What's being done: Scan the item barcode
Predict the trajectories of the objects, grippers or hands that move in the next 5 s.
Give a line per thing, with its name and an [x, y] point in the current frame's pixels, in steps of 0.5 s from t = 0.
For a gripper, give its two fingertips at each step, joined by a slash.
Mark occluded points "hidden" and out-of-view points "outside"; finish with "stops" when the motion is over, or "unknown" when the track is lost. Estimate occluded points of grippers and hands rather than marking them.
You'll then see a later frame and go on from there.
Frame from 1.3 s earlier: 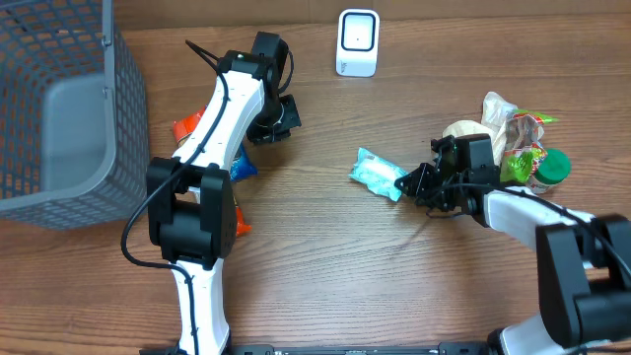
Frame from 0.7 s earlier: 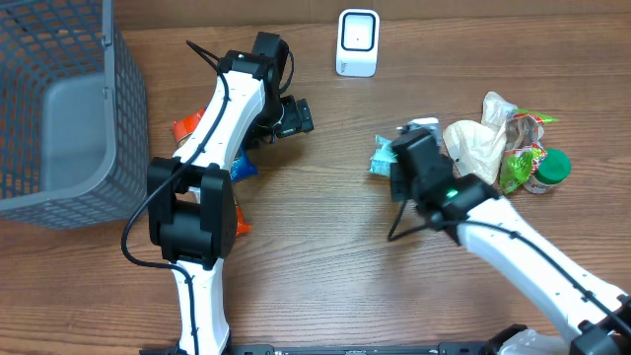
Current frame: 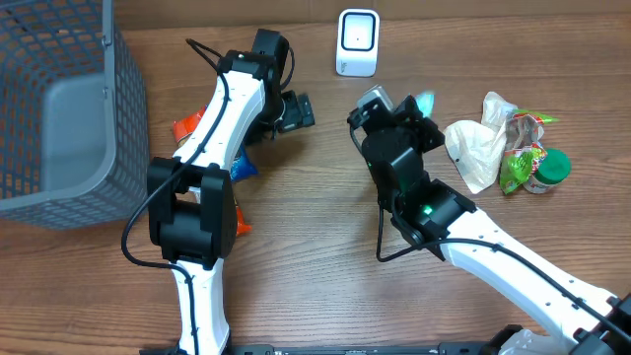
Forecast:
light teal packet: [413, 113] [419, 165] [414, 167] [413, 168] [413, 167] [410, 162] [400, 96] [383, 18] [368, 24] [358, 30] [358, 24]
robot's right gripper: [415, 106]/[415, 106] [406, 128]/[406, 128] [444, 146]/[477, 151] [422, 166]/[446, 175] [421, 154]/[444, 163] [427, 156]/[428, 157] [409, 75]/[411, 75] [395, 16]/[396, 15] [363, 27]/[364, 25] [349, 30]/[350, 29] [358, 24]/[359, 23]

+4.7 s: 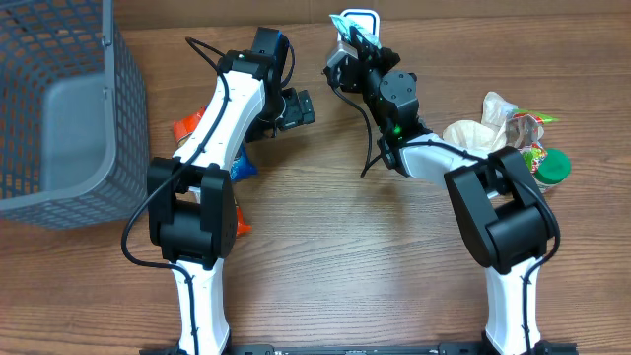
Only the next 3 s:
light teal packet: [356, 32] [359, 19] [361, 14] [372, 12] [378, 16] [414, 53] [477, 133]
robot's right gripper: [354, 34]/[354, 33] [355, 11]/[356, 10] [353, 17]/[354, 16] outside [377, 17]/[379, 16] [418, 29]/[419, 29] [522, 127]/[524, 127]

